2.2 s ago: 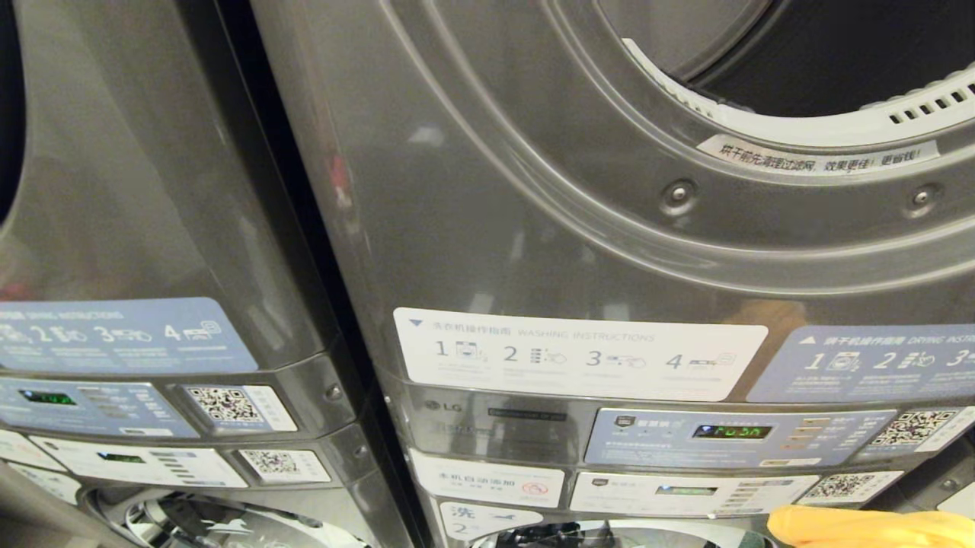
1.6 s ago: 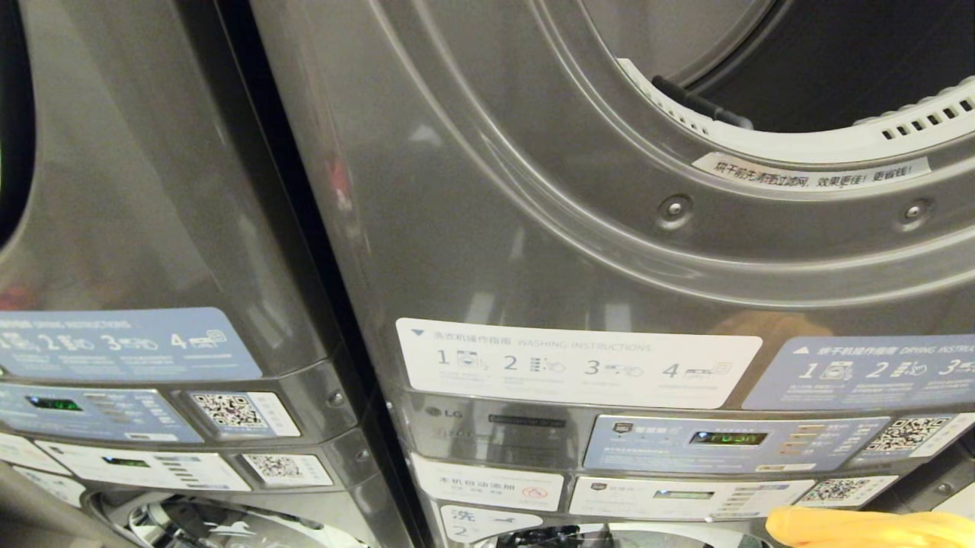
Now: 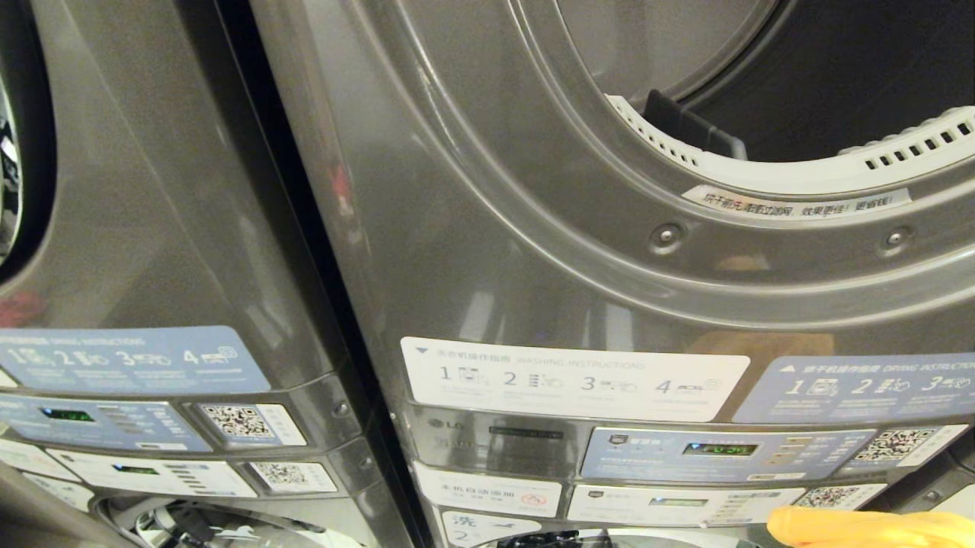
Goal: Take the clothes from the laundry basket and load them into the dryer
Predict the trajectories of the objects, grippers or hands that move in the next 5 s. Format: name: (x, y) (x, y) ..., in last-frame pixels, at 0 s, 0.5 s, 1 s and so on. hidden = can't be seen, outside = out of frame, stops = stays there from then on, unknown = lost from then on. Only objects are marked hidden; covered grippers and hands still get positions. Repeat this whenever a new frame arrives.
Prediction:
yellow shirt: (871, 531) (871, 531) (871, 531) (871, 531) (874, 536) (890, 540) (905, 431) (919, 314) (929, 198) (871, 139) (837, 113)

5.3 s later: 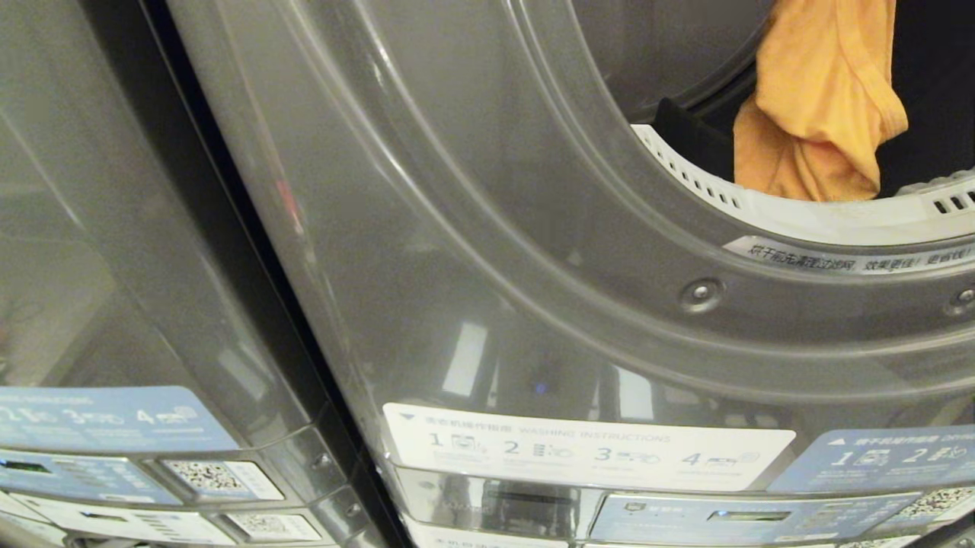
yellow shirt: (820, 99) (734, 103) (686, 158) stops

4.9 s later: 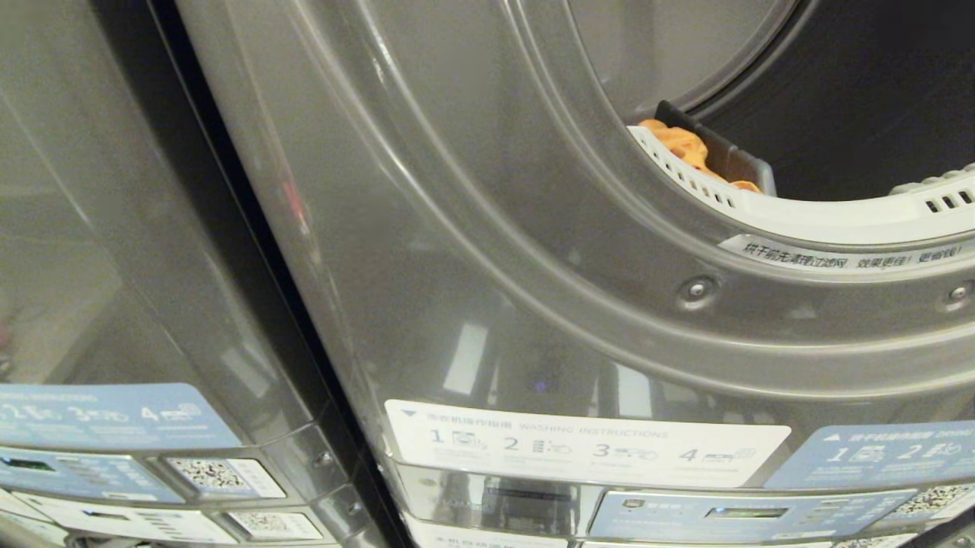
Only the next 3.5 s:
yellow shirt: (686, 158) (685, 158) (676, 148) (659, 130) (642, 113) (626, 99) (592, 102) (536, 104)

